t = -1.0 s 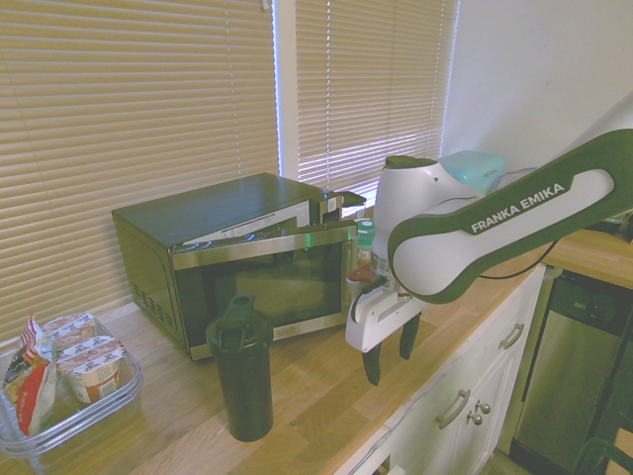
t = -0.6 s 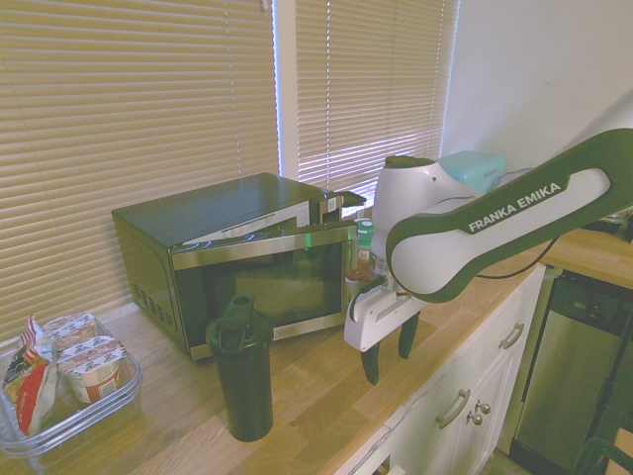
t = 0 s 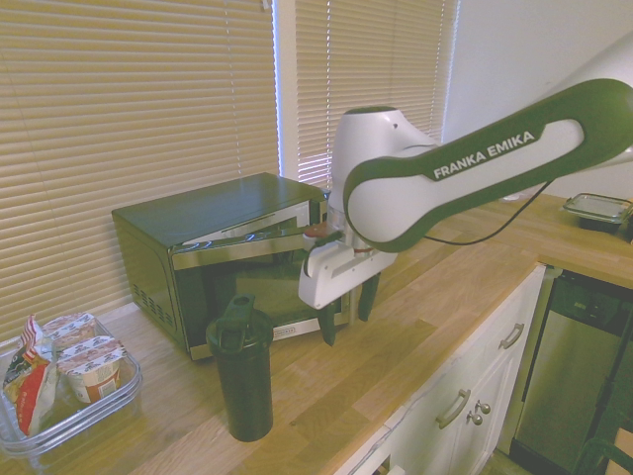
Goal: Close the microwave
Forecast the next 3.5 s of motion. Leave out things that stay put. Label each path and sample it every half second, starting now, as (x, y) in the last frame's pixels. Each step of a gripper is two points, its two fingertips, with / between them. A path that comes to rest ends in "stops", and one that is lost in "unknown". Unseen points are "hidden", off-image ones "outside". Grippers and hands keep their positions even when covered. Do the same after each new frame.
black microwave door: (267, 289) (267, 289) (267, 289) (260, 282) (252, 277) stops
gripper: (360, 317)/(330, 338) (337, 282)/(305, 298) (324, 266)/(291, 279) (311, 256)/(279, 266) (306, 251)/(274, 259) (300, 242)/(268, 250) (293, 228)/(262, 236) (309, 248)/(279, 257)

